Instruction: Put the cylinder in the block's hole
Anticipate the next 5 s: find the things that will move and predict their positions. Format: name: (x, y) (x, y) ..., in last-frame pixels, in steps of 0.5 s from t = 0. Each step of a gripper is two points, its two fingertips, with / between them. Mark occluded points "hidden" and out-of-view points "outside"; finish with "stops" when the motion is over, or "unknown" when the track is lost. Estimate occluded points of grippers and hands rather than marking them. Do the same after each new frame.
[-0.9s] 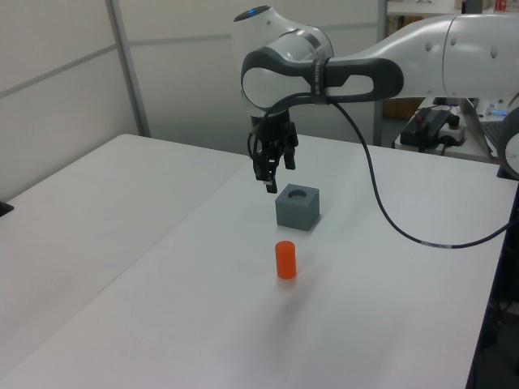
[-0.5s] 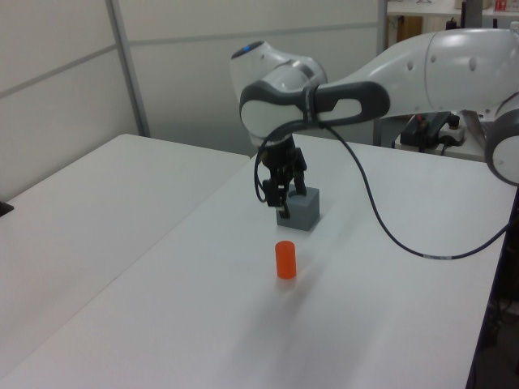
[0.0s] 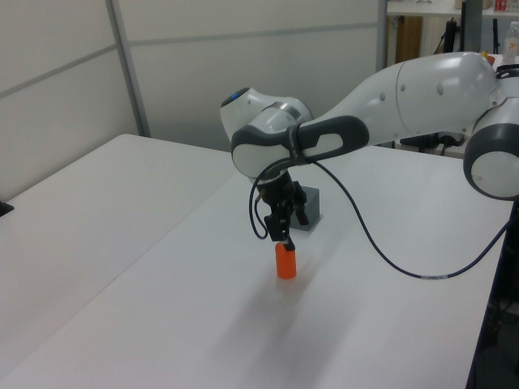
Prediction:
orange cylinder: (285, 259) (285, 259) (285, 253) (283, 221) (291, 188) (300, 176) (299, 180) (299, 183) (295, 185) stops
gripper: (305, 225)/(291, 249) (297, 240)/(285, 265) (293, 247)/(284, 264) (285, 236)/(278, 249) (304, 174)/(293, 183) (310, 171)/(298, 179) (309, 175)/(297, 183) (309, 178)/(297, 186) (311, 176)/(295, 187) (311, 160)/(289, 175) (306, 156)/(285, 172)

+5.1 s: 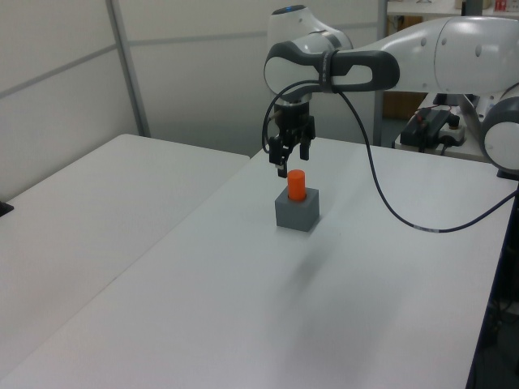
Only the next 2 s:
gripper: (304, 160)/(284, 176) (288, 173)/(270, 191) stops

